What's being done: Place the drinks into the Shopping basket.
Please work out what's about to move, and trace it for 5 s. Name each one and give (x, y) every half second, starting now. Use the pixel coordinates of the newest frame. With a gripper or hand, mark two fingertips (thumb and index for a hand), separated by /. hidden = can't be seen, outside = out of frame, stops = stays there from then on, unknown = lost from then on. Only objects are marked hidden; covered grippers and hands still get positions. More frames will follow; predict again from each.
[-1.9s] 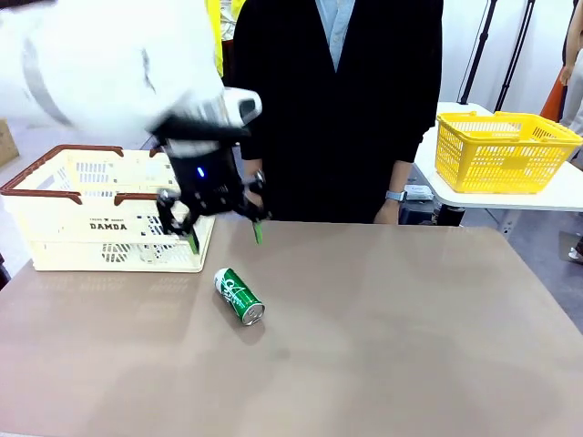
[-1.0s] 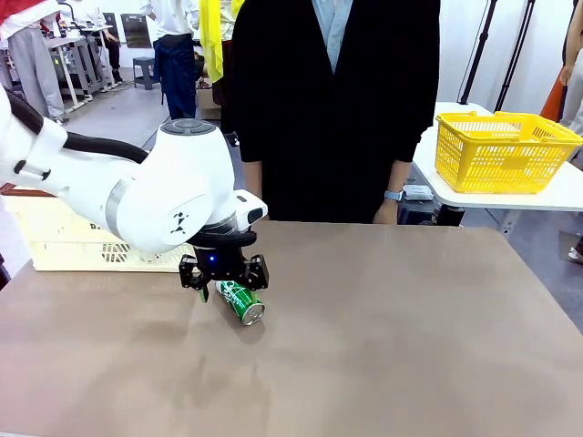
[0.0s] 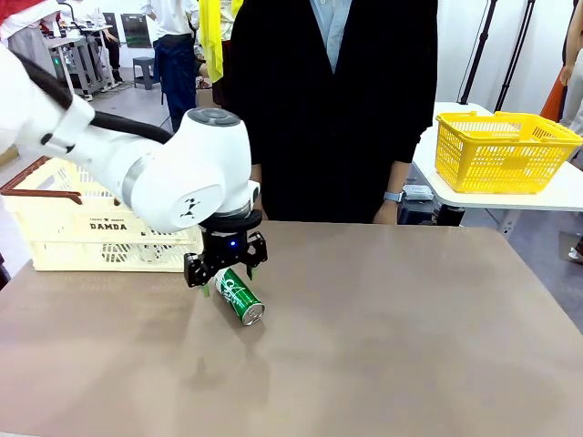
green soda can: (239, 296) (239, 296) (239, 296) (239, 296) (240, 296) (244, 292) (238, 267) (215, 241) (196, 239) (187, 205) (140, 151)
hand on the right: (371, 234)/(377, 250) (370, 234)/(376, 250) (369, 234)/(375, 250) (368, 234)/(374, 251) (367, 235)/(374, 252) (368, 236)/(375, 253) (369, 237)/(375, 253) (368, 236)/(375, 253) (365, 235)/(372, 251) (361, 233)/(367, 249) (358, 231)/(364, 248)
robot's left gripper: (250, 279)/(207, 292) (268, 280)/(231, 297) (267, 285)/(229, 300) (264, 294)/(227, 308) (257, 299)/(231, 308) (255, 300)/(233, 308) (262, 265)/(236, 271) (221, 251)/(191, 251) (229, 253)/(199, 253) (206, 207)/(177, 211) (161, 155)/(137, 161)

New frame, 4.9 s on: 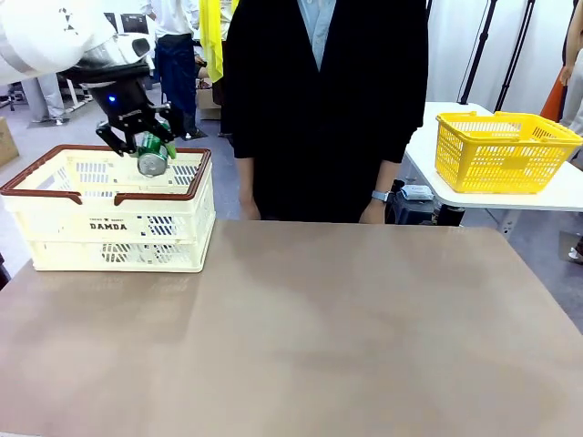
green soda can: (155, 150) (78, 156) (58, 168) (66, 175) (76, 189) (77, 210) (75, 241) (71, 249) (70, 250) (84, 251) (98, 252)
hand on the left: (261, 228)/(254, 243) (261, 228)/(253, 243) (260, 228)/(252, 243) (260, 228)/(253, 243) (260, 227)/(253, 243) (259, 226)/(252, 242) (258, 225)/(252, 241) (260, 225)/(254, 240) (264, 225)/(257, 241) (272, 227)/(265, 243) (280, 229)/(272, 245)
hand on the right: (358, 231)/(364, 248) (356, 231)/(363, 248) (355, 232)/(362, 249) (357, 232)/(364, 249) (358, 232)/(364, 249) (356, 233)/(363, 249) (354, 234)/(360, 250) (355, 234)/(362, 251) (359, 235)/(365, 251) (369, 236)/(374, 252) (378, 237)/(383, 253)
robot's left gripper: (173, 157)/(148, 164) (88, 158)/(62, 165) (77, 176)/(51, 182) (81, 179)/(56, 185) (95, 199)/(71, 201) (94, 209)/(71, 211) (97, 206)/(67, 208) (103, 194)/(65, 196) (103, 123)/(80, 145) outside outside

